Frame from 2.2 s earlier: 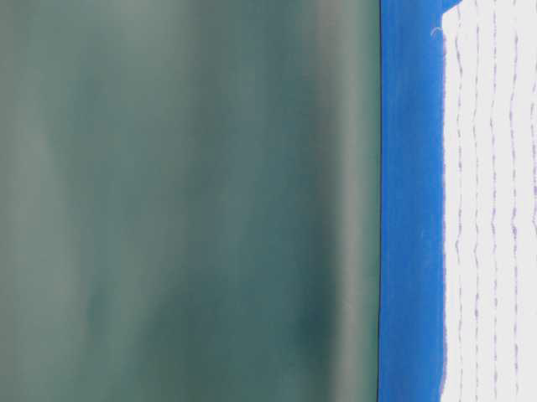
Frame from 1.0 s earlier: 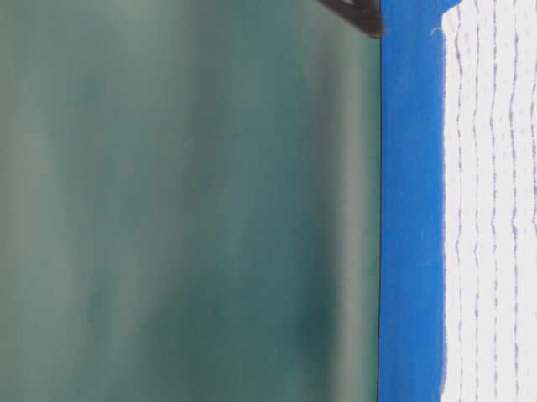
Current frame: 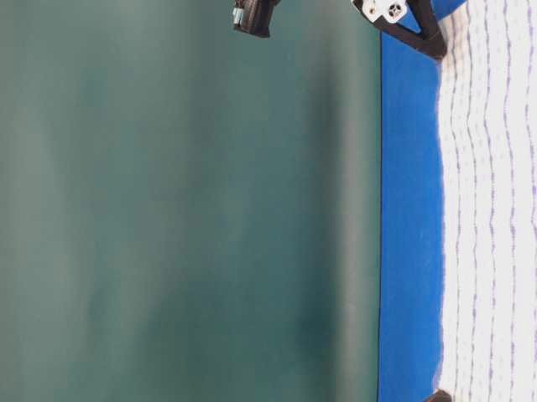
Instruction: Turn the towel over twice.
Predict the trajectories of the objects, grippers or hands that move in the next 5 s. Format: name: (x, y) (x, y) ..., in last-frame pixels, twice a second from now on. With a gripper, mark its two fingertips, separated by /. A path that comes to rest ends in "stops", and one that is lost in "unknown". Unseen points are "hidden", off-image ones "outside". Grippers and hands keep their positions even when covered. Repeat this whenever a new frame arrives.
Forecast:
white towel with blue stripes: (489, 202) (463, 209) (387, 218) (313, 223) (371, 218) (430, 213) (473, 208) (488, 205) stops
left gripper: (442, 391)/(450, 397) (373, 385)/(377, 390) (238, 366)/(243, 372) (151, 367)/(155, 373) outside outside outside outside outside outside outside
right gripper: (440, 59)/(445, 53) (398, 53)/(402, 48) (280, 67)/(285, 62) (186, 73)/(190, 67) outside outside outside outside outside outside outside

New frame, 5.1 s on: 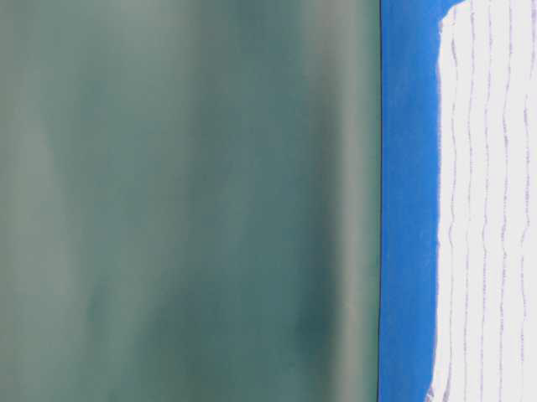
white towel with blue stripes: (488, 205) (488, 205) (488, 205) (488, 205) (487, 205) (475, 206) (405, 210) (334, 214) (355, 208) (402, 199) (442, 196)
left gripper: outside outside outside outside outside (414, 387)/(420, 393) (311, 376)/(316, 382) (207, 365)/(211, 371) outside outside outside
right gripper: outside outside (299, 8)/(307, 2) (349, 20)/(356, 14) (399, 34)/(406, 26) (424, 46)/(430, 39) (321, 57)/(327, 50) (218, 67)/(224, 61) outside outside outside

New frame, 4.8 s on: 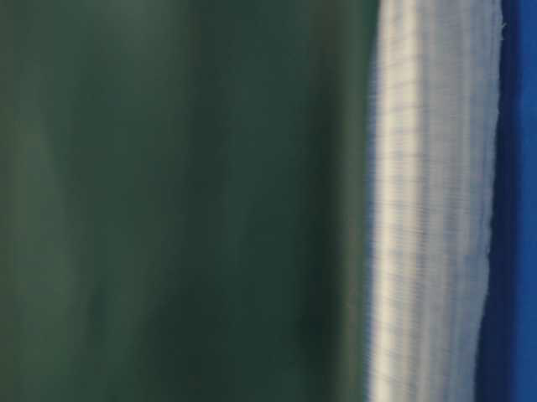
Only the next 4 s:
white towel with blue stripes: (431, 194) (460, 199) (488, 203) stops

